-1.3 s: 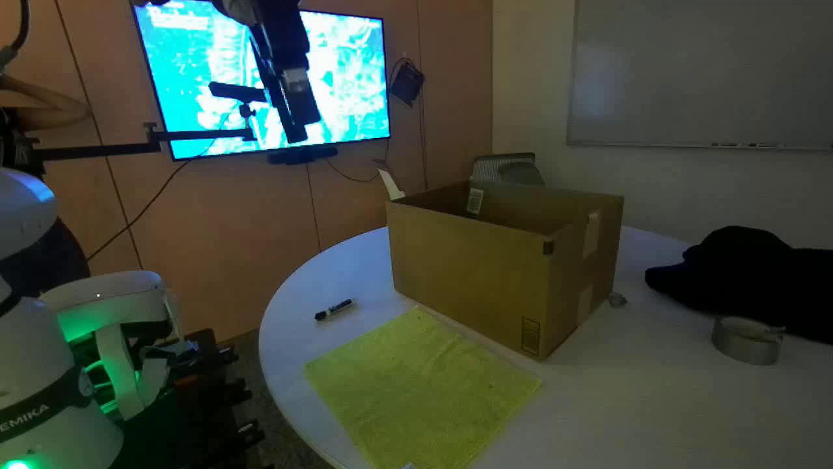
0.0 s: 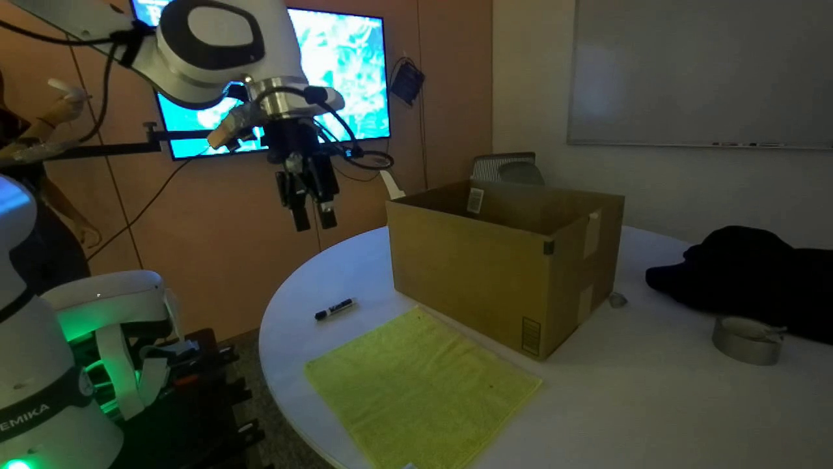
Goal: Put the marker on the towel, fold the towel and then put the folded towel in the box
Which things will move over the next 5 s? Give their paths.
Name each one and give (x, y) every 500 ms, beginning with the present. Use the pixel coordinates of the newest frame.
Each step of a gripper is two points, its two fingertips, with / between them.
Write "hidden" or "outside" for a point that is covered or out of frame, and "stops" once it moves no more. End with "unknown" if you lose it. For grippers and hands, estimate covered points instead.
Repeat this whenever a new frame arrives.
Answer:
black marker: (335, 309) (335, 309) (335, 309) (335, 309) (335, 309) (336, 309) (345, 311) (353, 313) (353, 313) (353, 313) (361, 316)
gripper: (332, 226)/(307, 230) (327, 248)/(303, 245) (334, 262)/(313, 253) (331, 273)/(313, 261) (322, 289)/(303, 277) (327, 302)/(308, 290) (346, 306)/(327, 295) (359, 292)/(337, 284) (372, 301)/(347, 294) (374, 318)/(348, 311) (373, 318)/(358, 315)

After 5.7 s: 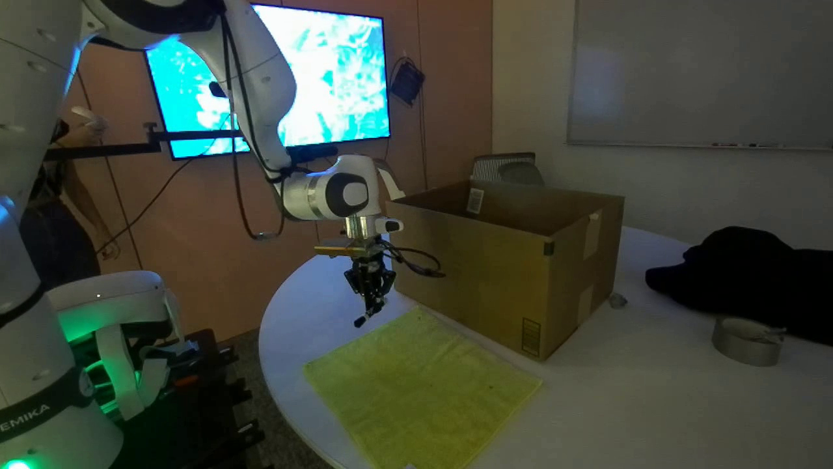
black marker: (371, 311) (389, 328) (393, 362) (393, 367) stops
gripper: (378, 311)/(371, 310) (401, 325)/(394, 324) (406, 359)/(400, 358) (403, 368)/(394, 364) (415, 354)/(395, 345) (392, 335)/(371, 322) (370, 344)/(346, 328) (365, 358)/(341, 343) (366, 357)/(344, 346) (368, 353)/(360, 349) (387, 340)/(386, 340)

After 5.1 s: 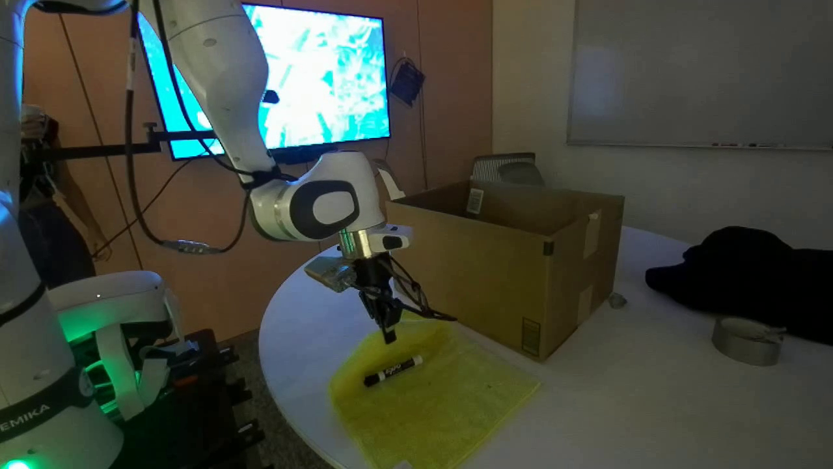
yellow towel: (426, 392) (431, 403) (433, 409) (433, 409) (433, 409) (434, 409) (436, 409) (439, 409) (443, 408) (448, 390) (455, 382)
gripper: (391, 341)/(390, 340) (408, 370)/(406, 368) (404, 390)/(395, 374) (386, 419)/(374, 389) (367, 452)/(359, 415) (363, 465)/(357, 425) (373, 459)/(366, 427) (377, 446)/(375, 440) (383, 436)/(383, 436) (394, 373)/(393, 373) (415, 329)/(415, 329)

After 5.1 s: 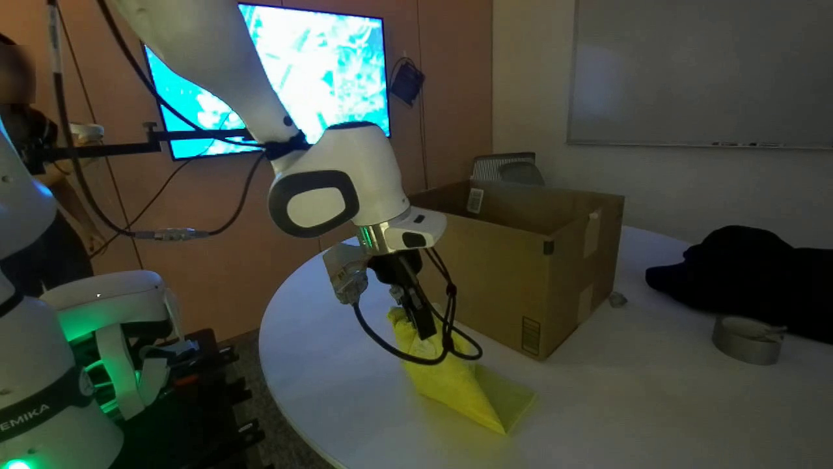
yellow towel: (457, 380) (464, 384) (471, 384) (477, 382) (478, 382) (478, 382) (478, 383) (480, 388) (484, 392) (480, 392) (481, 313)
gripper: (421, 334)/(421, 334) (457, 347)/(457, 347) (475, 348)/(475, 348) (491, 344)/(484, 333) (476, 328)/(453, 312) (456, 349)/(427, 332) (456, 373)/(427, 355) (473, 391)/(444, 372) (477, 410)/(457, 395) (469, 410)/(464, 407) (476, 378)/(476, 378)

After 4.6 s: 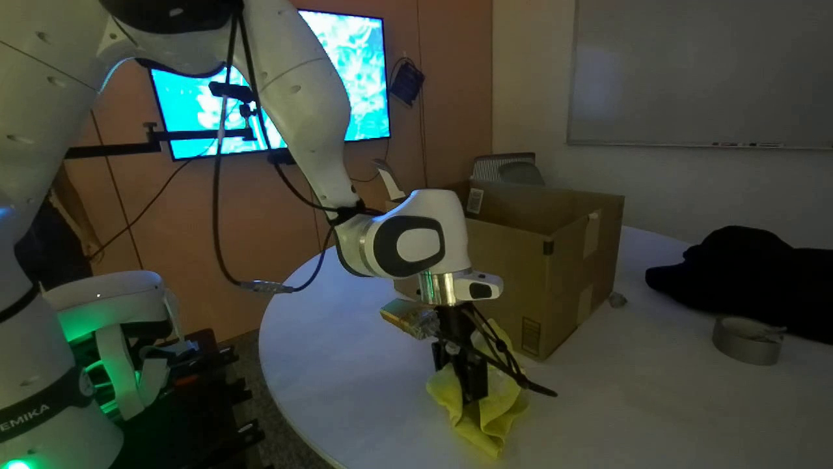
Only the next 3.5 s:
yellow towel: (479, 392) (482, 293) (485, 194) (467, 156) (485, 184) (504, 215) hidden hidden
gripper: (467, 410)/(463, 407) (483, 360)/(483, 360) (486, 220)/(486, 220) (465, 171)/(465, 171) (484, 200)/(484, 200) (513, 213)/(500, 218) (524, 167)/(498, 182) (488, 163)/(456, 176)

